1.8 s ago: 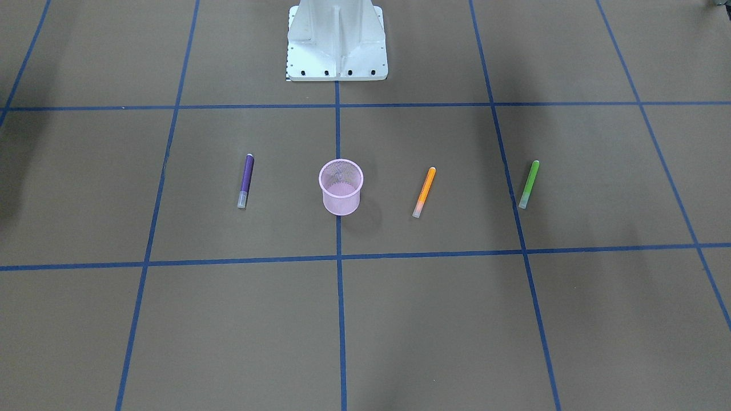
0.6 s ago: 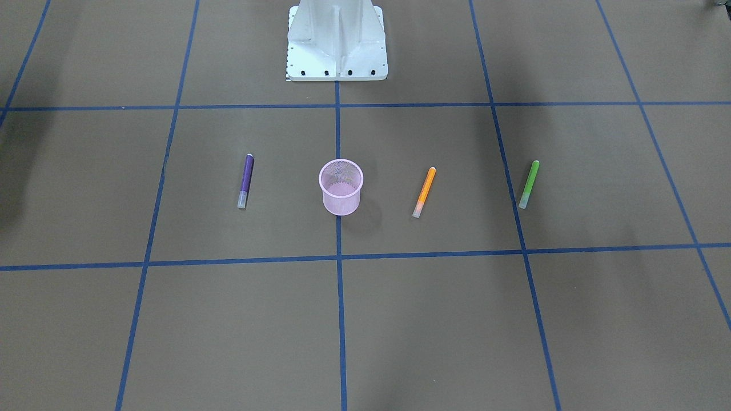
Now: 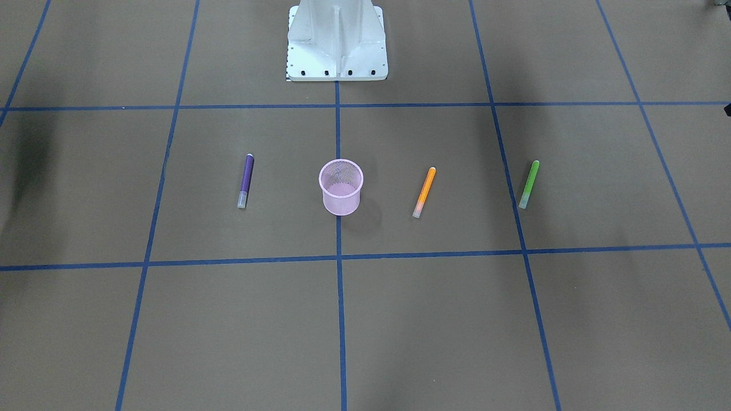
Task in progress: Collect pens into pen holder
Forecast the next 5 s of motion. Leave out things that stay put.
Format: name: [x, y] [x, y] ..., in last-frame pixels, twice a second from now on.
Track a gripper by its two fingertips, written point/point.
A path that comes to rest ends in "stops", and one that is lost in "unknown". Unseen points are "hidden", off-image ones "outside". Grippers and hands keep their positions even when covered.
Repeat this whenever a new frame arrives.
yellow pen: hidden hidden hidden [259, 188] [292, 183] [325, 177] [331, 181] [337, 185] stops
robot's left gripper: outside/[729, 114] outside/[727, 117] outside/[724, 124] outside/[711, 133] outside/[706, 136] outside/[705, 138] outside/[698, 144] [688, 175]/[647, 162] [614, 190]/[572, 176] [550, 183]/[518, 168] [546, 194]/[516, 178]
robot's right gripper: outside [22, 227]/[13, 227] [183, 214]/[176, 214] [292, 185]/[285, 185] [322, 183]/[315, 183] [327, 180]/[320, 180] [336, 176]/[311, 176] [316, 173]/[277, 174] [215, 196]/[173, 198] [122, 202]/[79, 205] [86, 204]/[42, 207]

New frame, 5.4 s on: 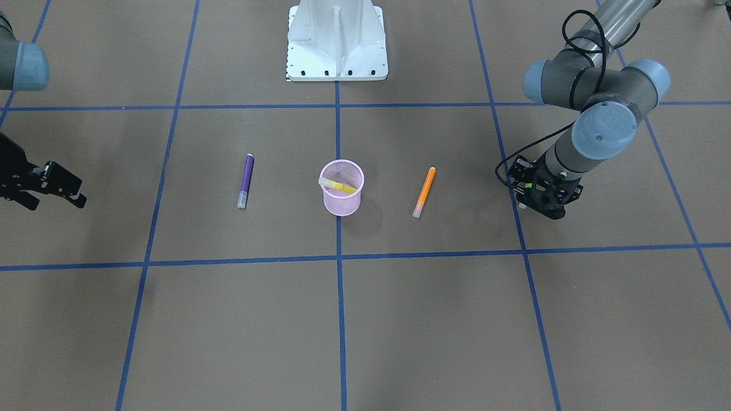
green pen: [529, 184] [529, 184] [529, 184] [525, 184] [521, 185] [505, 185] [456, 183] [382, 180] [330, 179] [334, 183] [338, 188]
robot's left gripper: [543, 200]/[515, 185] [541, 200]/[513, 185] [540, 200]/[514, 186] [539, 198]/[517, 187] [531, 194]/[525, 191] [502, 196]/[496, 192] [412, 188]/[405, 183] [339, 180]/[333, 175] [326, 183]/[319, 179] [338, 188]/[322, 176] [425, 184]/[385, 164]
robot's right gripper: [83, 205]/[38, 207] [83, 205]/[39, 207] [85, 205]/[41, 208] [85, 206]/[41, 208] [85, 206]/[40, 208] [76, 207]/[31, 209] [74, 208]/[29, 210] [73, 209]/[28, 210] [73, 210]/[28, 211] [74, 210]/[29, 211] [126, 206]/[84, 206]

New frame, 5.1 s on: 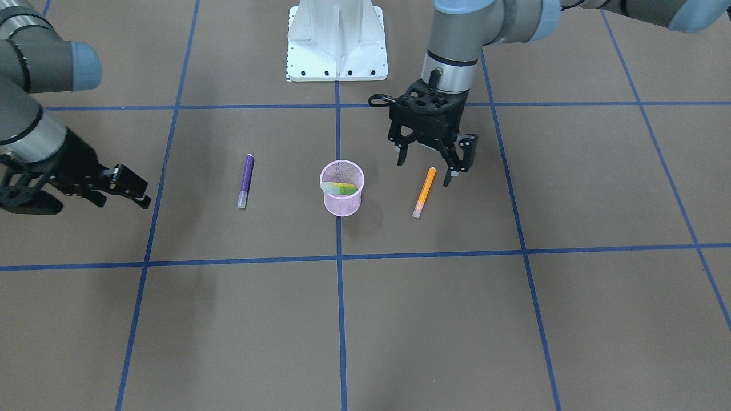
purple pen: [246, 182] [246, 182] [246, 182] [246, 182] [246, 182] [246, 182] [249, 182] [253, 182] [266, 180] [303, 170] [329, 168]
robot's left gripper: [444, 184]/[403, 165] [530, 171]/[484, 157] [560, 155]/[514, 144] [563, 152]/[518, 142] [563, 151]/[517, 140] [563, 150]/[517, 139] [563, 151]/[517, 140] [561, 148]/[514, 136] [561, 142]/[513, 128] [567, 145]/[519, 131] [570, 149]/[521, 136]
robot's right gripper: [148, 204]/[107, 204] [230, 179]/[191, 180] [261, 181]/[223, 179] [260, 187]/[228, 185] [257, 189]/[231, 187] [255, 187]/[236, 186] [250, 186]/[241, 186] [253, 186]/[246, 185] [275, 178]/[267, 178] [310, 165]/[302, 165] [331, 168]/[323, 168]

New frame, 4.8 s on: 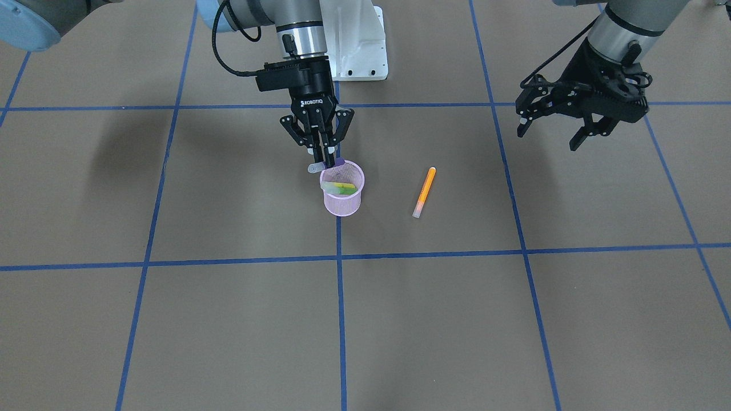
purple pen: [327, 164] [334, 173] [342, 182] stops
orange pen: [424, 193] [424, 193] [424, 193] [424, 193] [424, 193] [424, 193] [424, 193] [419, 193] [407, 194] [395, 195] [360, 181]
robot's left gripper: [569, 148]/[521, 135] [569, 152]/[521, 139] [544, 174]/[497, 163] [481, 177]/[444, 163] [449, 191]/[416, 176] [437, 196]/[407, 183] [434, 197]/[407, 186] [434, 198]/[410, 188] [426, 196]/[419, 193] [405, 198]/[398, 195] [360, 180]/[352, 176]
robot's right gripper: [329, 168]/[321, 168] [333, 166]/[321, 167] [328, 159]/[286, 161] [246, 179]/[202, 179] [144, 203]/[97, 203] [104, 209]/[58, 208] [98, 210]/[52, 210] [99, 209]/[53, 209] [97, 209]/[51, 209] [90, 211]/[44, 210] [85, 213]/[39, 212]

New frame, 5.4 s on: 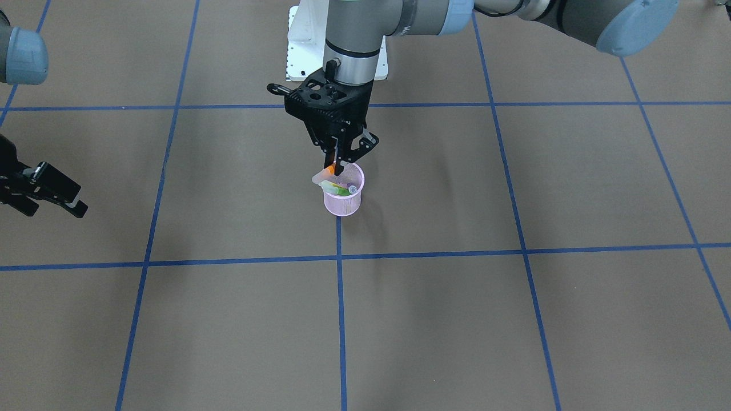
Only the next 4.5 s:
orange pen: [332, 170] [330, 168] [340, 176] [348, 183] stops
robot's left gripper: [334, 172]/[326, 168] [333, 171]/[326, 167] [333, 173]/[321, 167] [343, 179]/[311, 161] [418, 204]/[380, 191] [548, 204]/[506, 197] [684, 174]/[636, 167] outside outside outside
robot's right gripper: [83, 214]/[36, 213] [81, 215]/[34, 214] [79, 217]/[33, 215] [79, 217]/[33, 216] [85, 223]/[38, 221] [66, 229]/[17, 226] outside outside outside outside

